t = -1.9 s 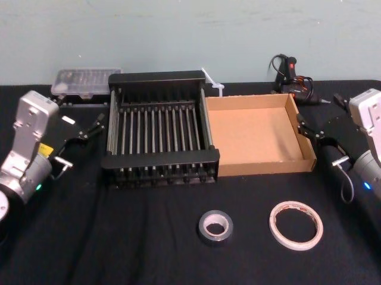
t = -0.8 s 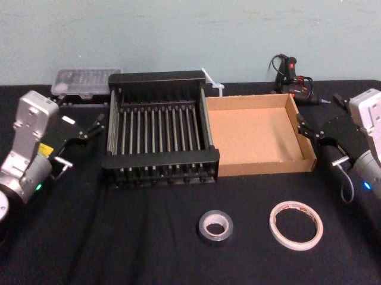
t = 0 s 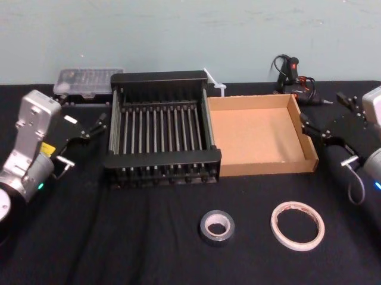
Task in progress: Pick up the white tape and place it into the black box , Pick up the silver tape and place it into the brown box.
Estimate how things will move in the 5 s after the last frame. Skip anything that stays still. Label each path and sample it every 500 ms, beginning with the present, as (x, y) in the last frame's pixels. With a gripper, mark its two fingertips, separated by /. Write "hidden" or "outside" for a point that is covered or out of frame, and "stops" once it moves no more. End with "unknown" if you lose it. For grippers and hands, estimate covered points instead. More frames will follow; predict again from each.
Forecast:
robot's right gripper: (306, 115)/(340, 97) (316, 128)/(350, 110) (319, 155)/(352, 136) (310, 183)/(339, 163) (300, 197)/(327, 178) (298, 205)/(325, 186) (297, 212)/(323, 192) (297, 214)/(322, 195) (297, 215)/(322, 196) (297, 215)/(323, 195) (299, 212)/(319, 197)

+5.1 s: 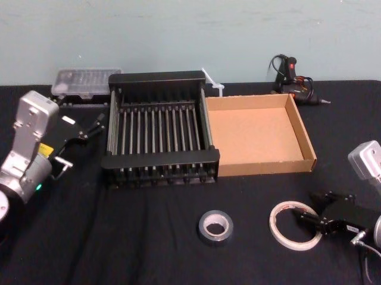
white tape roll: (297, 226) (296, 223) (296, 218) (296, 212) (299, 185) (296, 158) (274, 137) (247, 122) (224, 119) (201, 116) (186, 115)
robot's right gripper: (300, 211)/(318, 198) (308, 207)/(313, 203) (310, 206)/(313, 204) (311, 200)/(314, 198) (316, 171)/(319, 169) (311, 145)/(315, 144) (289, 124)/(292, 122) (263, 109)/(266, 107) (232, 102)/(235, 100) (207, 99)/(210, 97) (199, 100)/(202, 97)

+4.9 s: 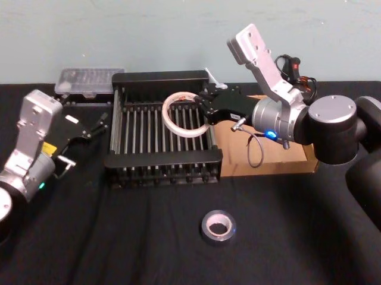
white tape roll: (186, 115) (186, 121) (181, 144) stops
robot's right gripper: (199, 99)/(202, 97) (200, 99)/(203, 97) (193, 103)/(206, 93) (188, 107)/(212, 89) (194, 106)/(220, 86) (222, 118)/(248, 98) (235, 156)/(260, 133) (228, 190)/(250, 165) (222, 210)/(242, 182) (218, 218)/(237, 190) (216, 223)/(234, 194)

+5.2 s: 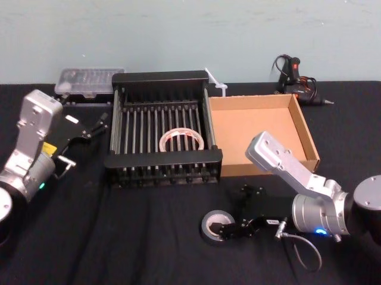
silver tape roll: (217, 227) (217, 227) (217, 227) (218, 227) (222, 226) (223, 225) (231, 207) (248, 172) (264, 144) (266, 137) (266, 138)
robot's right gripper: (215, 225)/(233, 196) (215, 226)/(233, 197) (215, 226)/(233, 198) (219, 220)/(229, 203) (224, 213)/(227, 209) (225, 212)/(228, 207) (235, 196)/(238, 191) (259, 159)/(263, 155) (275, 130)/(280, 128) (276, 127)/(281, 124) (275, 128)/(281, 124)

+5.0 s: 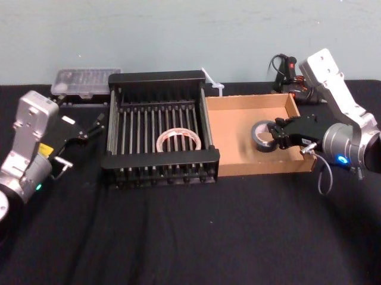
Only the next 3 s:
silver tape roll: (266, 136) (266, 148) stops
robot's right gripper: (275, 128)/(281, 125) (268, 131)/(286, 121) (263, 134)/(291, 118) (272, 120)/(304, 102) (289, 128)/(324, 111) (294, 131)/(330, 114) (293, 131)/(329, 114)

